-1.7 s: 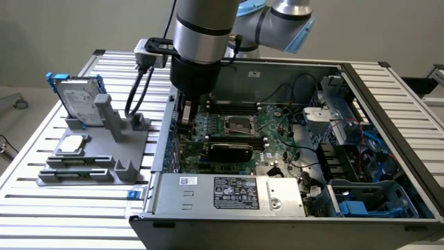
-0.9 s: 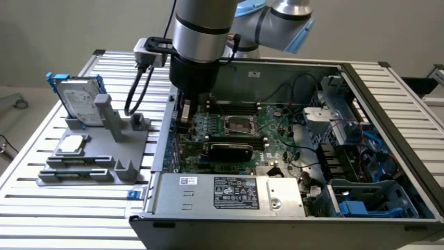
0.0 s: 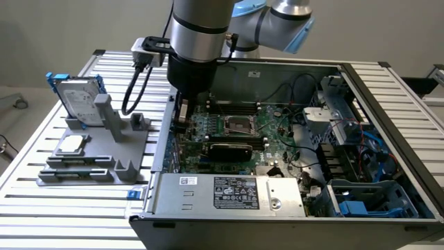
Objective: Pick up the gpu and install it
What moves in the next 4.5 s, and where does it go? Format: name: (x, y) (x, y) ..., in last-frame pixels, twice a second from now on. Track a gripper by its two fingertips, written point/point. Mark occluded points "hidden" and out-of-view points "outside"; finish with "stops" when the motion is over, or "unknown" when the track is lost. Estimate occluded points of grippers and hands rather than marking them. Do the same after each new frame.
gripper: (181, 131)/(181, 131) (181, 132)/(181, 132) (182, 132)/(182, 133) (186, 130)/(186, 131) (195, 130)/(195, 130) (204, 130)/(204, 130) (212, 131)/(212, 131) stops

